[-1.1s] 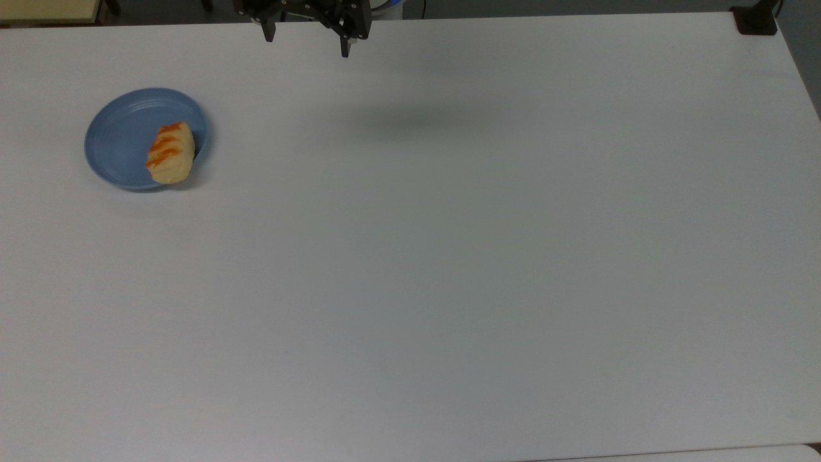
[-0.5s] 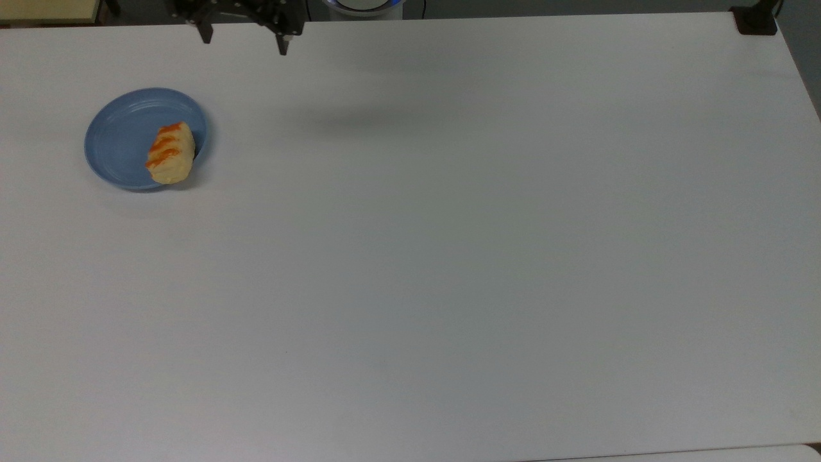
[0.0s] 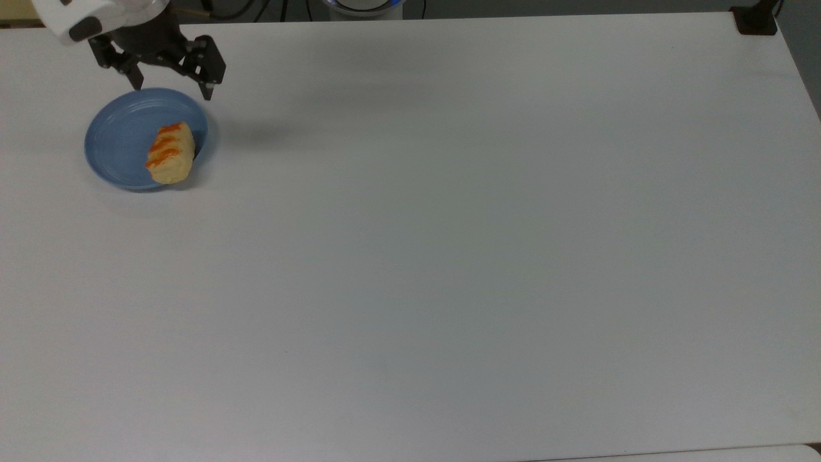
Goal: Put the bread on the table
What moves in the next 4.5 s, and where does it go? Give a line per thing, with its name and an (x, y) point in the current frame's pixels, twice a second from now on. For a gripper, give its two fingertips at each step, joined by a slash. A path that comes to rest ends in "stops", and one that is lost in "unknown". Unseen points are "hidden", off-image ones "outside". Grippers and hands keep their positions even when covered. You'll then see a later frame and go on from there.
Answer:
toy bread loaf: (171, 153) (171, 153) (169, 153) (175, 146) (226, 121) (284, 105) stops
gripper: (145, 89)/(208, 98) (142, 129)/(199, 136) (148, 143)/(192, 146) (170, 144)/(176, 144) (226, 111)/(230, 111) (285, 90)/(289, 89) (294, 99)/(304, 96) (274, 104)/(329, 98) (204, 64)/(269, 70) unknown

